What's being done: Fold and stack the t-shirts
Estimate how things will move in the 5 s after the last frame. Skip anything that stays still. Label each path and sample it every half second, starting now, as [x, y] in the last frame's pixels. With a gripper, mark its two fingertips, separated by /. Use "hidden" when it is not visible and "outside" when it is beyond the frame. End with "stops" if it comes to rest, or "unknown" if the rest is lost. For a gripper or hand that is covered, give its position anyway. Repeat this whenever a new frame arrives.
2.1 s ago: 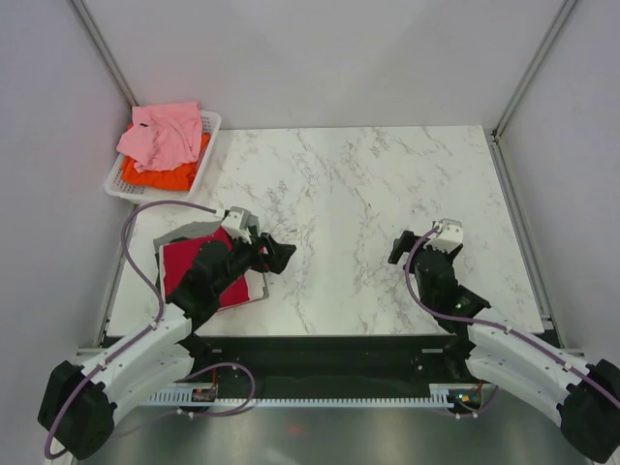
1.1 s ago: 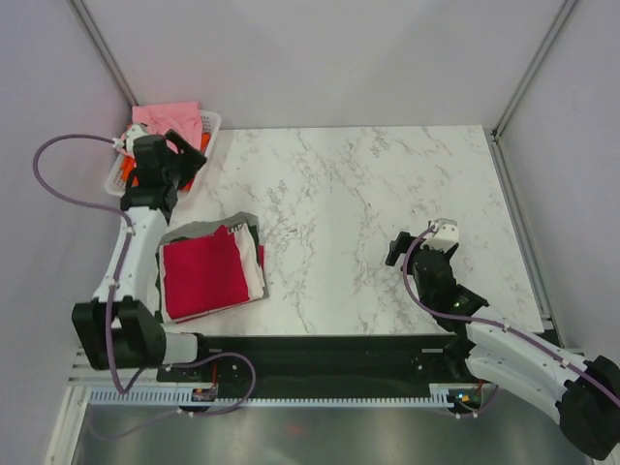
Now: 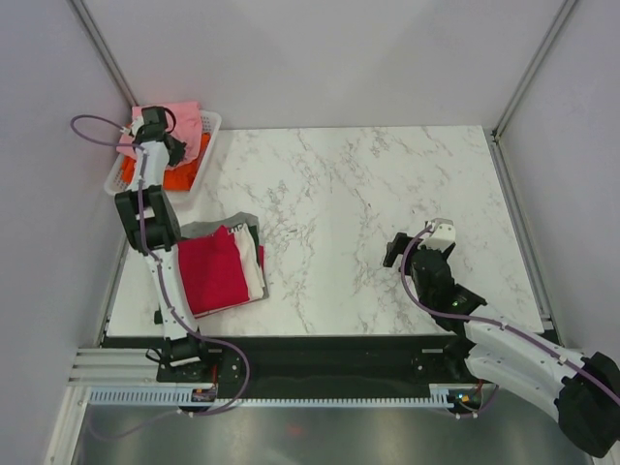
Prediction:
pink t-shirt: [164, 136] [180, 117] [304, 116] [339, 185] [342, 198] [342, 198] [345, 201] [357, 211] [368, 222] [373, 236] [373, 239]
robot's left gripper: [181, 158]/[181, 158] [155, 85]/[155, 85] [274, 30]/[274, 30] [306, 178]/[320, 169] [274, 212]/[297, 202] [265, 239]/[286, 234] [258, 229]/[280, 225] [257, 229]/[279, 226] [254, 228]/[276, 224] [254, 229]/[276, 225] [278, 218]/[299, 214]
robot's right gripper: [388, 244]/[419, 248] [388, 244]/[419, 248] [390, 242]/[421, 247] [403, 236]/[433, 244] [393, 228]/[416, 233] [374, 197]/[397, 203] [383, 198]/[390, 200] [352, 142]/[352, 142] [423, 128]/[423, 128] [447, 226]/[448, 227] [435, 225]/[451, 233]

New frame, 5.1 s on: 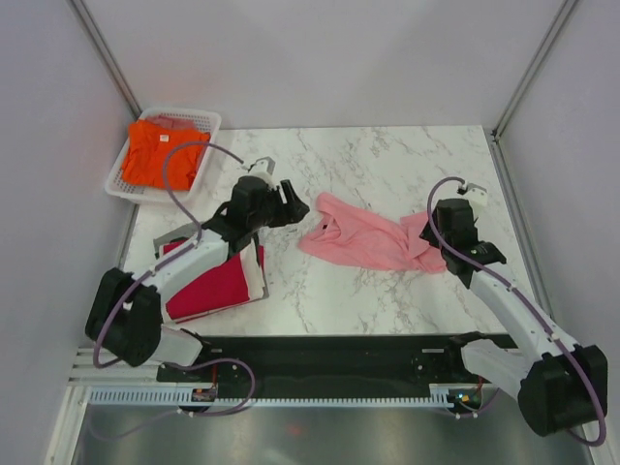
pink t-shirt: [373, 239] [373, 239] [372, 238] [344, 219] [324, 201] [324, 201] [324, 205] [325, 212] [323, 212] [322, 212] [333, 205]
robot's left gripper: [288, 212]/[308, 209] [314, 211]/[334, 209] [323, 210]/[323, 210] [306, 164]/[306, 164] [299, 156]/[299, 156] [298, 158]/[298, 158] [273, 156]/[273, 156] [275, 168]/[275, 168] [275, 187]/[275, 187] [273, 186]/[273, 186] [270, 182]/[270, 182]
robot's right gripper: [428, 227]/[444, 234] [420, 225]/[441, 233] [430, 225]/[452, 235] [445, 231]/[445, 231] [410, 210]/[426, 216] [362, 210]/[381, 211] [413, 219]/[413, 219] [392, 229]/[410, 233] [349, 238]/[366, 235] [363, 242]/[366, 242] [407, 198]/[407, 198]

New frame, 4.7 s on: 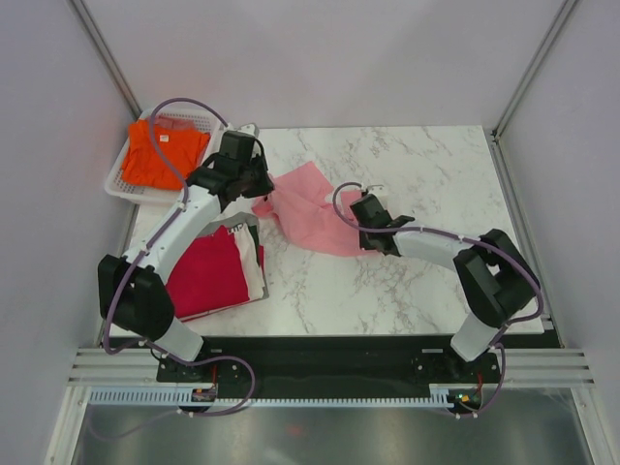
pink t-shirt: [322, 212] [341, 200] [344, 175] [348, 205] [333, 186] [335, 187] [335, 187] [335, 187] [335, 187] [346, 191] [355, 195]
robot's left gripper: [272, 187]/[272, 187] [257, 156]/[257, 156] [212, 128]/[212, 128] [235, 122]/[235, 122] [250, 121]/[267, 107] [225, 163]/[247, 144] [240, 198]/[262, 182] [246, 220]/[271, 206] [248, 229]/[274, 216] [269, 247]/[292, 239] [278, 253]/[299, 248]
robot's right gripper: [370, 239]/[370, 239] [428, 176]/[428, 176] [486, 151]/[486, 151] [496, 147]/[496, 147] [448, 124]/[469, 143] [456, 181]/[476, 204] [452, 217]/[467, 234] [437, 230]/[447, 240] [441, 232]/[441, 232] [457, 232]/[457, 232] [470, 234]/[470, 234]

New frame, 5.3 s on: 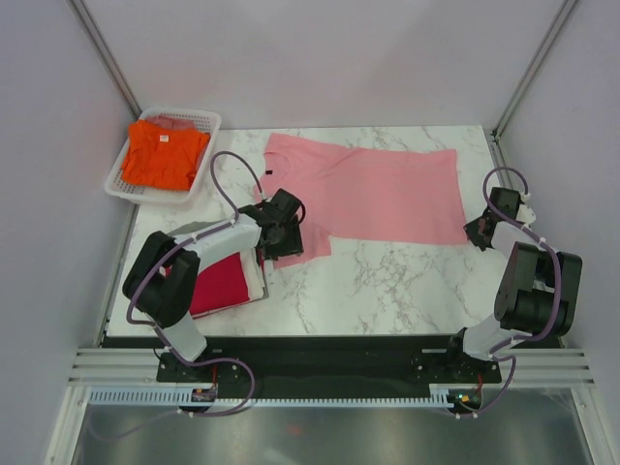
pink t-shirt: [357, 196] [357, 196] [357, 196] [360, 187] [360, 158] [350, 129] [351, 167] [365, 152] [356, 114] [360, 150] [370, 173]
robot's left gripper: [277, 257]/[298, 253] [272, 265]/[290, 261] [279, 263]/[279, 263] [292, 226]/[292, 226] [260, 122]/[260, 122] [226, 62]/[226, 62] [193, 33]/[193, 33] [260, 37]/[260, 37] [269, 46]/[269, 46] [273, 153]/[273, 153] [281, 188]/[281, 188]
robot's right gripper: [470, 236]/[470, 236] [469, 238]/[469, 238] [469, 236]/[469, 236] [466, 220]/[466, 220] [470, 152]/[470, 152] [534, 91]/[534, 91] [565, 65]/[565, 65] [511, 63]/[511, 63] [488, 90]/[488, 90] [469, 165]/[469, 165] [501, 190]/[501, 190]

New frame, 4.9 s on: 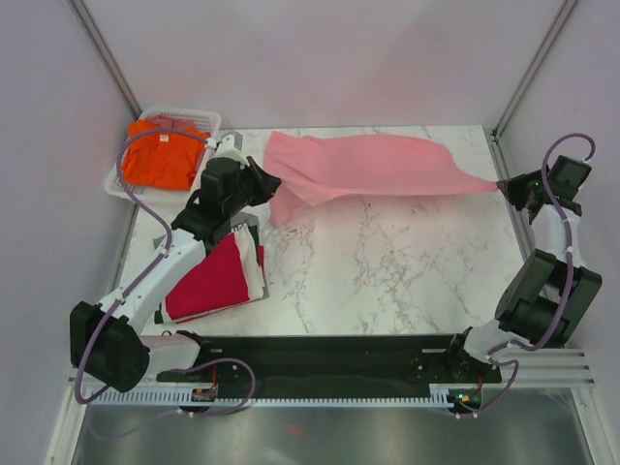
pink t-shirt: [368, 170] [370, 184] [368, 194] [368, 188] [368, 186] [366, 185] [366, 185] [367, 185] [371, 186] stops
robot's left gripper: [279, 180]/[279, 180] [280, 230]/[280, 230] [281, 221]/[281, 221] [279, 199]/[279, 199] [282, 186]/[282, 186] [274, 179]/[291, 170] [270, 209]/[292, 198] [268, 229]/[292, 217] [276, 233]/[291, 227] [287, 234]/[289, 234] [276, 230]/[276, 230]
robot's right gripper: [498, 184]/[498, 184] [493, 221]/[493, 221] [482, 223]/[482, 223] [478, 209]/[478, 209] [476, 197]/[476, 197] [468, 191]/[478, 207] [466, 210]/[473, 222] [467, 215]/[469, 221] [478, 219]/[478, 219] [480, 220]/[480, 220] [483, 220]/[483, 220]

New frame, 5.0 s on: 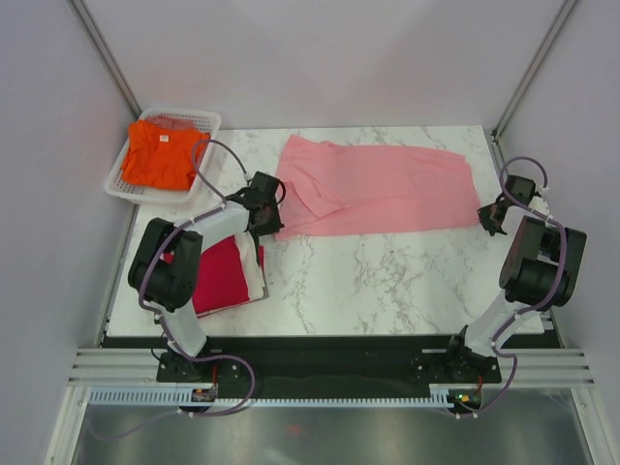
pink t-shirt: [374, 188] [377, 191] [377, 192] [377, 192] [378, 193] [378, 193] [378, 193] [377, 193] [374, 193] [374, 184] [370, 208]
robot's left gripper: [276, 230]/[276, 230] [270, 224]/[274, 224] [265, 229]/[282, 224] [281, 250]/[296, 235] [283, 250]/[295, 234] [287, 248]/[295, 235] [284, 232]/[284, 232] [276, 214]/[276, 214] [271, 230]/[271, 230] [264, 214]/[264, 214] [264, 245]/[264, 245]
robot's right gripper: [483, 220]/[483, 220] [488, 224]/[488, 224] [488, 226]/[488, 226] [488, 226]/[488, 226] [485, 231]/[485, 231] [485, 231]/[485, 231] [487, 229]/[487, 229] [488, 218]/[488, 218] [483, 234]/[483, 234] [495, 214]/[495, 214] [484, 245]/[484, 245]

